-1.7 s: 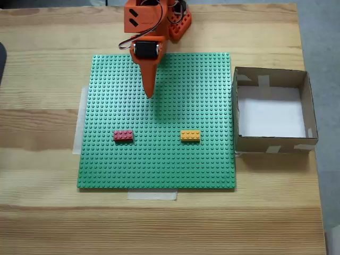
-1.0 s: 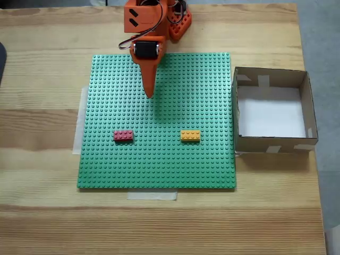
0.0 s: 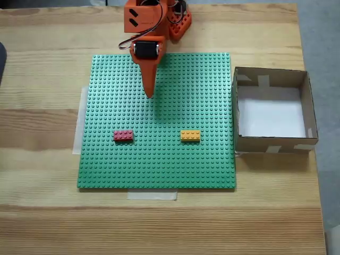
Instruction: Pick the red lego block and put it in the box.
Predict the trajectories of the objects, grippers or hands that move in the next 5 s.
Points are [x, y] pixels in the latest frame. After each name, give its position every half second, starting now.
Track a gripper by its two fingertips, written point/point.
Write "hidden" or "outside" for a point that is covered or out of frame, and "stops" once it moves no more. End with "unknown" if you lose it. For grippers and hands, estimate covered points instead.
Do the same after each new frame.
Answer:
orange robot gripper: [149, 97]/[150, 95] [149, 97]/[150, 95] [149, 97]/[150, 95] [149, 97]/[150, 95] [149, 97]/[150, 95] [149, 97]/[150, 95] [149, 97]/[150, 95] [149, 97]/[150, 95] [148, 94]/[149, 92] [147, 91]/[148, 89] [139, 91]/[140, 88]

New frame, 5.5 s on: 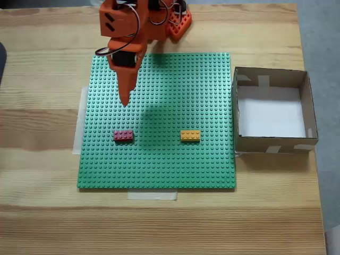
orange robot gripper: [125, 105]/[125, 103] [121, 113]/[122, 110] [120, 122]/[122, 119] [120, 129]/[122, 126] [120, 132]/[121, 128] [115, 134]/[117, 129] [112, 137]/[116, 128] [109, 140]/[115, 124] [111, 143]/[118, 123] [115, 146]/[120, 126] [118, 148]/[122, 128]

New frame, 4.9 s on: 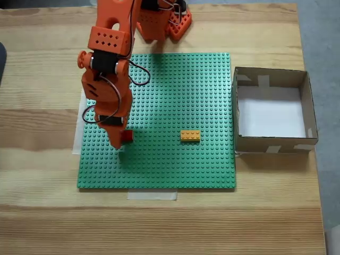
red lego block: [123, 136] [123, 136] [123, 136] [123, 136] [123, 136] [122, 136] [120, 134] [120, 129] [129, 119] [155, 104] [187, 95]
orange robot gripper: [117, 148]/[122, 127] [119, 148]/[123, 128] [121, 149]/[124, 129] [122, 148]/[125, 130] [124, 145]/[126, 131] [125, 142]/[126, 131] [123, 140]/[124, 130] [122, 135]/[123, 125] [134, 125]/[134, 115] [162, 108]/[161, 99] [195, 98]/[191, 90]

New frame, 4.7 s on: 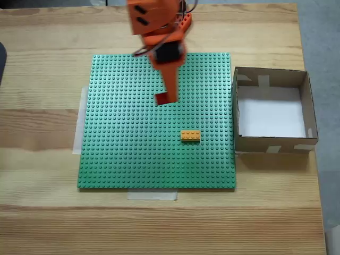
red lego block: [166, 98] [201, 93] [236, 89] [270, 84] [278, 108] [274, 116] [274, 119] stops
orange robot gripper: [173, 101]/[171, 93] [209, 96]/[205, 88] [245, 90]/[239, 83] [281, 84]/[273, 78] [287, 109]/[278, 103] [282, 116]/[273, 109] [287, 120]/[268, 111] [288, 111]/[268, 104] [256, 91]/[248, 89] [198, 92]/[196, 89] [159, 98]/[159, 96]

